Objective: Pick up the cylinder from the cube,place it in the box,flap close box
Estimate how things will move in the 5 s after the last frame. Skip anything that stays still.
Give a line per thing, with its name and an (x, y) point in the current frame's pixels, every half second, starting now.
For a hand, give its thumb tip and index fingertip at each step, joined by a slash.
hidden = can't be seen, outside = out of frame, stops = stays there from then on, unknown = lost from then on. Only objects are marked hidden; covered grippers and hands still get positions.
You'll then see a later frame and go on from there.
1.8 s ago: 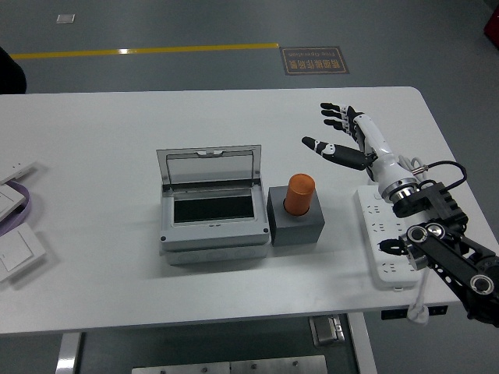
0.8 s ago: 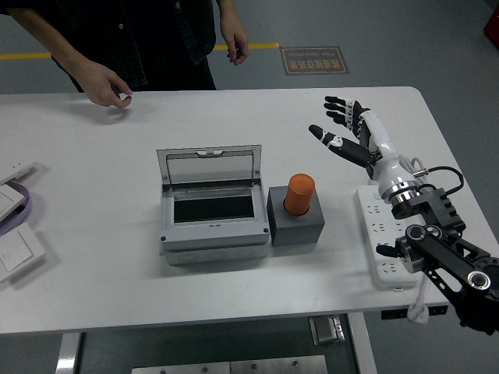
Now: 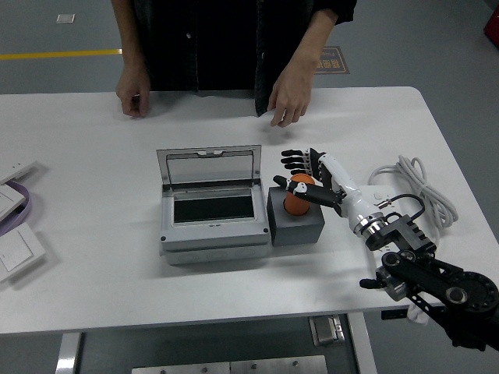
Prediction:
orange cylinder: (299, 195) (299, 195) (299, 197) (300, 197) (300, 197) (299, 186) (248, 175) (214, 195) (218, 202) (218, 205) (220, 210)
black and white robot hand: (275, 179)/(282, 153) (271, 190)/(276, 164) (273, 193)/(274, 169) (281, 186)/(276, 174) (281, 188)/(277, 178) (280, 171)/(275, 164) (225, 155)/(219, 149) (174, 187)/(166, 185) (185, 206)/(177, 200) (185, 213)/(170, 198) (175, 206)/(161, 187)
human hand on the left: (143, 114)/(136, 116) (175, 134)/(161, 158) (187, 150)/(161, 195) (190, 149)/(160, 195) (192, 148)/(160, 195) (191, 148)/(161, 194) (193, 145)/(161, 193) (191, 144)/(161, 192) (190, 145)/(161, 193) (189, 146)/(161, 193) (187, 148)/(161, 193)
human hand on the right: (270, 109)/(273, 125) (228, 134)/(256, 152) (229, 149)/(264, 183) (230, 147)/(264, 184) (229, 146)/(264, 184) (230, 145)/(264, 183) (232, 138)/(265, 181) stops

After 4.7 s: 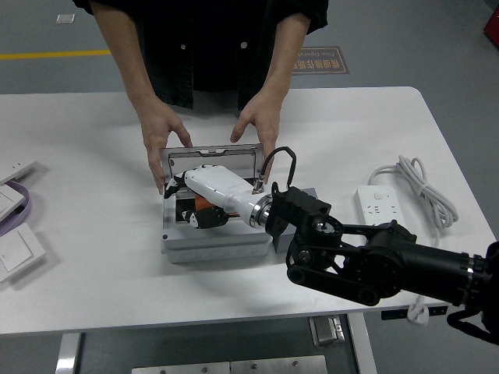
transparent box lid: (212, 165) (211, 167) (211, 167) (211, 167) (212, 184) (215, 202) stops
black and white robot hand: (184, 214)/(165, 196) (169, 201)/(158, 181) (176, 154)/(171, 129) (197, 149)/(194, 127) (203, 176)/(198, 154) (208, 188)/(203, 168) (281, 115)/(280, 94) (395, 74)/(398, 62) (416, 65)/(420, 55) (438, 63)/(441, 50) (449, 60)/(452, 47)
human hand on the left: (189, 146)/(161, 193) (185, 149)/(161, 193) (185, 146)/(161, 193) (187, 147)/(161, 192) (188, 150)/(161, 191) (169, 125)/(142, 151) outside outside outside outside outside
human hand on the right: (232, 141)/(265, 181) (234, 140)/(265, 182) (235, 140)/(265, 182) (236, 139)/(265, 182) (239, 140)/(268, 177) (253, 129)/(270, 150) (154, 58)/(162, 55) outside outside outside outside

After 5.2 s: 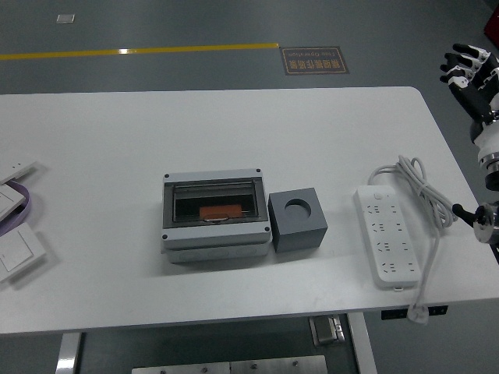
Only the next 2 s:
black and white robot hand: (451, 58)/(454, 47) (458, 56)/(463, 44) (458, 56)/(463, 44) (451, 53)/(459, 38) (432, 59)/(453, 33)

